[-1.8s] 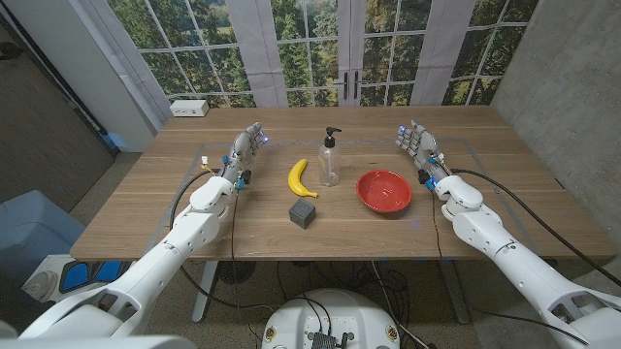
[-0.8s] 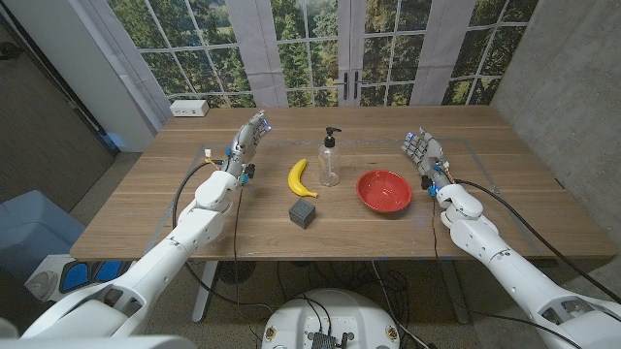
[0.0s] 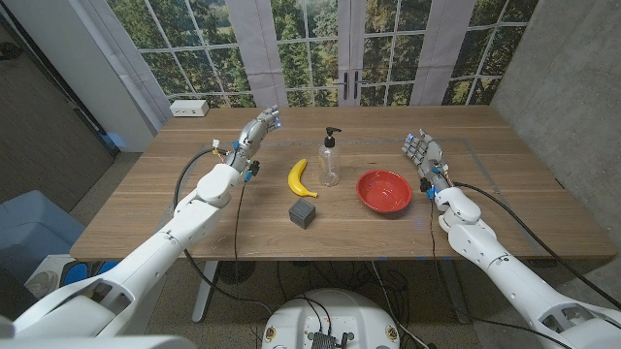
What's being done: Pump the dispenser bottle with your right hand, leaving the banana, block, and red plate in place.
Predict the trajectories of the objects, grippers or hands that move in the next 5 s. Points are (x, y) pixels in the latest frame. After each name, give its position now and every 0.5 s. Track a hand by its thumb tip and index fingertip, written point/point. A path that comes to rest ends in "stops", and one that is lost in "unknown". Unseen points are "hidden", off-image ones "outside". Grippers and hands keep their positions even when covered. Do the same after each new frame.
left robot hand: (276, 106)/(278, 121) (281, 108)/(283, 117) (288, 111)/(290, 120) (299, 123)/(294, 115) (306, 130)/(300, 115) (311, 134)/(306, 118) (318, 140)/(314, 123) (325, 146)/(321, 127) (330, 152)/(327, 133) (335, 157)/(332, 139) (335, 160)/(333, 143)
right robot hand: (421, 129)/(409, 136) (421, 129)/(409, 136) (421, 131)/(409, 137) (423, 131)/(412, 137) (425, 131)/(414, 138) (426, 131)/(415, 138) (427, 131)/(416, 138) (429, 132)/(418, 138) (432, 133)/(420, 139) stops

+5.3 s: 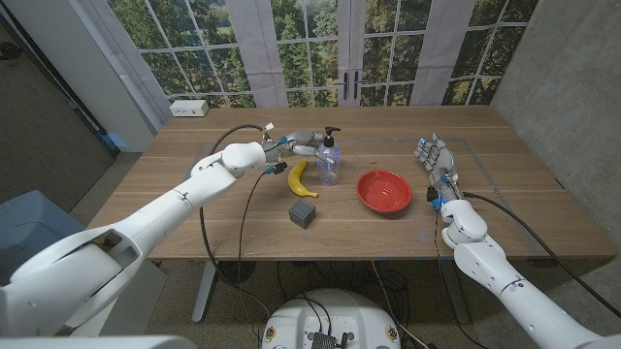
left robot hand: (335, 162)/(334, 145) (332, 161)/(332, 148) (331, 160)/(331, 148) (331, 154)/(332, 143) (331, 151)/(332, 140) (332, 152)/(333, 142) (334, 156)/(335, 144) (338, 160)/(339, 148) (341, 164)/(342, 152) (342, 167)/(343, 155) (345, 169)/(347, 157)

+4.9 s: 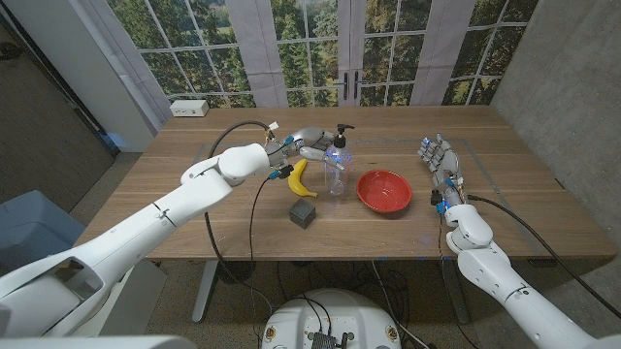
clear pump dispenser bottle: (338, 164) (343, 163) (349, 163) (352, 164) (352, 167) stops
left robot hand: (343, 169)/(345, 157) (349, 168)/(352, 156) (355, 168)/(358, 157) (357, 170)/(361, 159) (357, 172)/(363, 162) (359, 173)/(366, 162) (361, 173)/(367, 162) stops
right robot hand: (439, 134)/(426, 140) (441, 135)/(428, 140) (445, 137)/(430, 142) (448, 138)/(433, 144) (450, 140)/(436, 145) (452, 141)/(438, 145) (454, 140)/(440, 144) (454, 137)/(442, 141) (455, 134)/(444, 138) (454, 123)/(443, 127) (448, 114)/(439, 118)

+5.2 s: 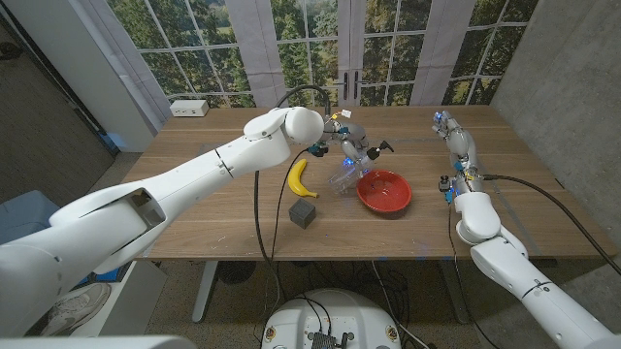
right robot hand: (445, 111)/(437, 115) (434, 109)/(427, 113) (422, 107)/(418, 111) (408, 108)/(408, 113) (395, 109)/(400, 115) (386, 111)/(393, 116) (380, 112)/(386, 116) (376, 110)/(381, 115) (369, 110)/(375, 114) (363, 110)/(369, 113) (362, 109)/(368, 112)

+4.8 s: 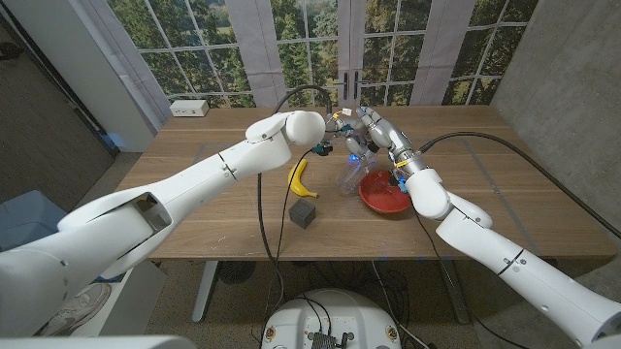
right robot hand: (359, 110)/(365, 112) (367, 109)/(372, 112) (387, 103)/(391, 105) (401, 99)/(405, 102) (398, 102)/(402, 105) (384, 108)/(389, 110) (374, 111)/(380, 114) (373, 111)/(379, 114) (372, 111)/(377, 114) (378, 107)/(383, 110) (394, 101)/(397, 104)

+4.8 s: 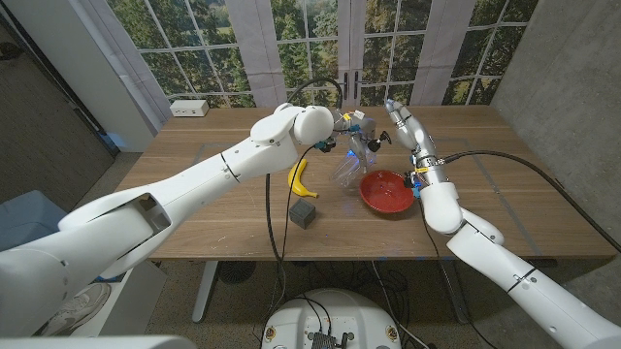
clear pump dispenser bottle: (358, 161) (358, 160) (361, 155) (357, 150) (353, 146) (349, 142) (344, 141) (337, 143) (333, 146) (331, 148) (330, 151)
left robot hand: (365, 170)/(372, 158) (365, 168)/(372, 157) (369, 165)/(372, 151) (368, 160)/(369, 145) (365, 154)/(364, 139) (361, 148)/(359, 133) (356, 145)/(352, 130) (350, 145)/(345, 131) (346, 147)/(340, 134) (343, 150)/(338, 137) (341, 152)/(336, 139)
right robot hand: (388, 101)/(392, 104) (402, 101)/(406, 104) (410, 104)/(412, 107) (419, 103)/(415, 107) (426, 105)/(418, 110) (432, 107)/(421, 113) (439, 109)/(425, 116) (448, 111)/(431, 118) stops

